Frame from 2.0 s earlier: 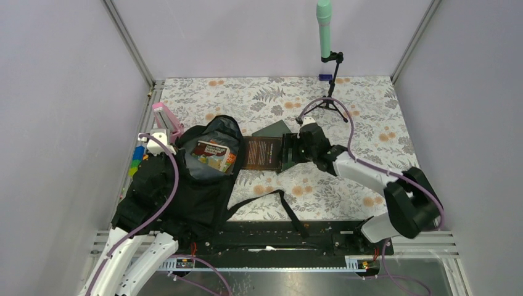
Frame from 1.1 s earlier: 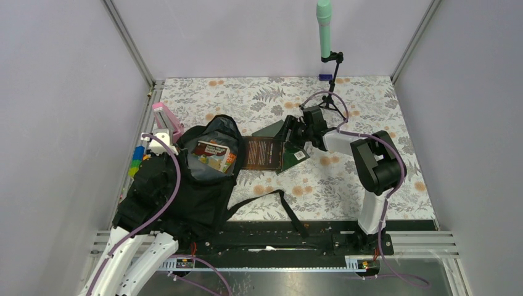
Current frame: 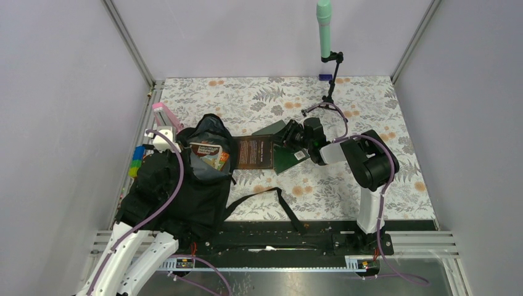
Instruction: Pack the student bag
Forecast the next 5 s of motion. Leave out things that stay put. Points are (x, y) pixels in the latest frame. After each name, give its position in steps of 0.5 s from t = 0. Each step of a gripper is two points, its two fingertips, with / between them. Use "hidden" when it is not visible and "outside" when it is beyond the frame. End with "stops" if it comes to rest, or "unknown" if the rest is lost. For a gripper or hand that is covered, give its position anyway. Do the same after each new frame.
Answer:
brown book: (253, 151) (251, 155) (255, 155) (257, 154) (257, 152) (254, 152) (250, 153) (248, 154) (255, 158) (261, 161) (262, 162)
robot's left gripper: (190, 147)/(190, 147) (190, 147)/(191, 147) (195, 147)/(196, 147) (198, 147)/(199, 147) (199, 147)/(200, 147) (200, 148)/(201, 148) (200, 148)/(201, 148) (201, 148)/(202, 148) (202, 148)/(203, 148) (208, 148)/(209, 148) (208, 148)/(209, 148)
robot's right gripper: (269, 138)/(273, 141) (271, 144)/(271, 144) (274, 138)/(274, 138) (277, 147)/(285, 149) (268, 140)/(278, 144) (268, 138)/(273, 142) (266, 143)/(270, 145) (261, 142)/(265, 143) (266, 151)/(266, 151) (286, 151)/(287, 151) (276, 145)/(290, 143)

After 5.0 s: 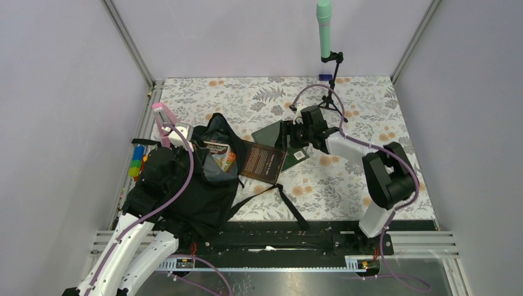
black student bag: (201, 176) (201, 176) (201, 176) (201, 176) (210, 177) (221, 180) stops
brown book: (262, 162) (263, 164) (262, 172) (261, 176) (274, 165) (290, 150) (274, 148) (259, 153) (249, 159) (241, 164) hidden
colorful yellow book: (217, 156) (217, 156) (217, 156) (217, 156) (230, 156) (246, 161) (245, 164) (244, 166) hidden (251, 168) (250, 166)
robot's left gripper: (208, 148)/(209, 148) (209, 148)/(209, 149) (210, 149)/(210, 149) (210, 149)/(211, 149) (220, 148)/(220, 148) (233, 151)/(234, 151) (228, 166)/(228, 167) (222, 161)/(223, 162) (222, 155)/(223, 156) (227, 152)/(227, 153) (224, 150)/(225, 151)
robot's right gripper: (276, 145)/(289, 143) (271, 154)/(281, 152) (270, 163)/(276, 164) (263, 172)/(264, 172) (273, 160)/(273, 160) (306, 147)/(307, 147) (283, 145)/(284, 144) (267, 153)/(268, 153) (255, 157)/(255, 156) (232, 173)/(232, 173) (232, 169)/(241, 164)

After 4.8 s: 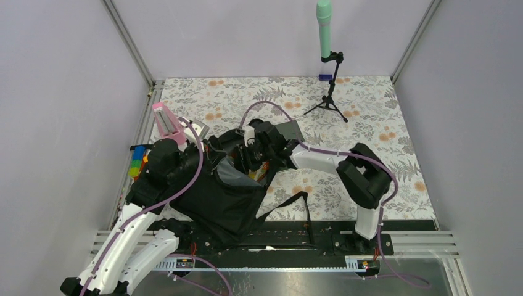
black student bag: (224, 182) (225, 180) (217, 174) stops
dark green book: (288, 146) (288, 146) (288, 146) (288, 146) (288, 146) (288, 146) (293, 148) (303, 151) (314, 154) stops
colorful yellow book: (251, 168) (250, 162) (239, 153) (234, 151) stops
robot's left gripper: (226, 152)/(227, 152) (211, 143)/(212, 143) (189, 133)/(190, 133) (188, 132)/(188, 132) (189, 132)/(190, 132) (190, 132)/(191, 132) (189, 131)/(197, 131) (199, 129)/(222, 132) (258, 149)/(278, 159) (277, 155)/(297, 158) (290, 164)/(309, 164)
robot's right gripper: (231, 175)/(237, 171) (262, 145)/(273, 141) (308, 145)/(323, 148) (308, 146)/(321, 152) (302, 132)/(310, 141) (298, 132)/(305, 139) (305, 139)/(305, 139) (313, 137)/(313, 137) (314, 138)/(314, 138) (318, 141)/(333, 149) (329, 153)/(344, 165)

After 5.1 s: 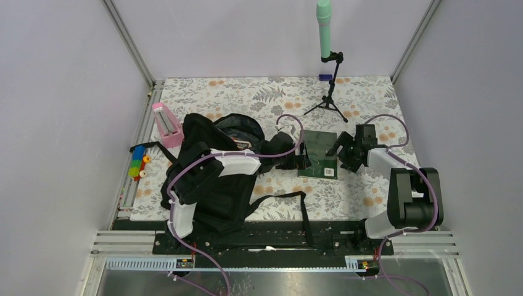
black student bag: (213, 173) (213, 173) (213, 172) (214, 171) (207, 175) (203, 177) stops
dark green book: (318, 155) (314, 152) (306, 150) (283, 147) (262, 147) (255, 149) (252, 148) stops
colorful yellow book: (235, 150) hidden hidden hidden hidden hidden hidden hidden hidden hidden (219, 154)
robot's left gripper: (292, 165)/(311, 164) (297, 163)/(309, 162) (290, 155)/(300, 153) (267, 152)/(277, 150) (253, 155)/(264, 153) (245, 159)/(262, 156) (243, 165)/(262, 161) (243, 173)/(264, 166) (244, 180)/(266, 172) (244, 179)/(262, 167) (237, 174)/(252, 160)
robot's right gripper: (327, 155)/(341, 165) (321, 154)/(332, 163) (307, 159)/(318, 167) (283, 158)/(294, 164) (268, 153)/(278, 160) (260, 154)/(270, 160) (257, 157)/(267, 162) stops

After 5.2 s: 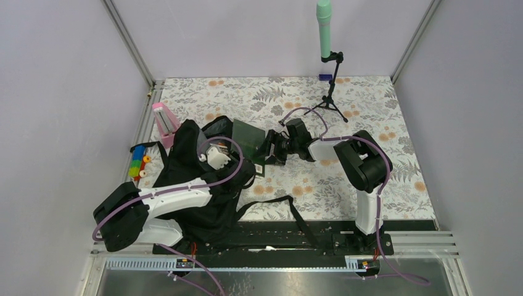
black student bag: (199, 177) (199, 177) (199, 177) (199, 177) (199, 177) (199, 177) (203, 177) (210, 175) (218, 173) (232, 172) (257, 172)
dark green book: (248, 148) (253, 146) (258, 145) (262, 162) (261, 183) (263, 192) (273, 195) (292, 191) (311, 187) (326, 181) (333, 173)
colorful yellow book: (219, 154) hidden hidden hidden hidden hidden hidden hidden hidden (263, 165) (283, 174)
robot's left gripper: (237, 171)/(248, 160) (240, 163)/(245, 159) (243, 154)/(246, 153) (250, 147)/(252, 147) (264, 162)/(266, 163) (265, 165)/(267, 167) (243, 141)/(266, 152) (192, 132)/(219, 127) (222, 130)/(222, 130) (278, 135)/(278, 135) (274, 146)/(274, 146)
robot's right gripper: (254, 157)/(265, 163) (254, 157)/(265, 163) (258, 160)/(268, 166) (286, 148)/(297, 151) (280, 171)/(285, 159) (269, 173)/(267, 163) (274, 160)/(274, 159) (300, 154)/(301, 153) (322, 162)/(323, 162) (335, 169)/(336, 168) (352, 160)/(353, 160)

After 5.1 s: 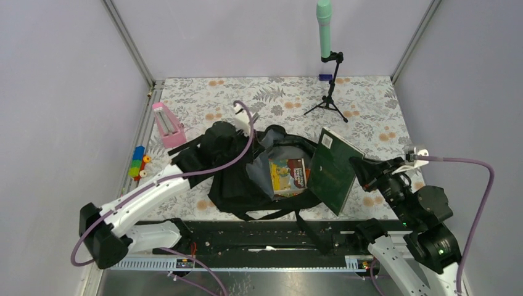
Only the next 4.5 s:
dark green book: (335, 171) (305, 162) (294, 171) (284, 173) (273, 175) (268, 176) (272, 176) hidden hidden hidden
robot's left gripper: (265, 148)/(266, 148) (257, 151)/(257, 151) (259, 148)/(260, 149) (270, 149)/(270, 149) (272, 152)/(273, 152) (272, 156)/(272, 156) (274, 159)/(275, 159) (295, 182)/(316, 195) (249, 145)/(273, 157) (231, 136)/(254, 143)
robot's right gripper: (352, 156)/(353, 155) (323, 142)/(324, 142) (312, 150)/(313, 151) (295, 151)/(296, 152) (271, 146)/(272, 147) (267, 144)/(278, 146) (297, 146)/(317, 147) (313, 152)/(336, 152) (304, 142)/(325, 139) (273, 134)/(292, 131)

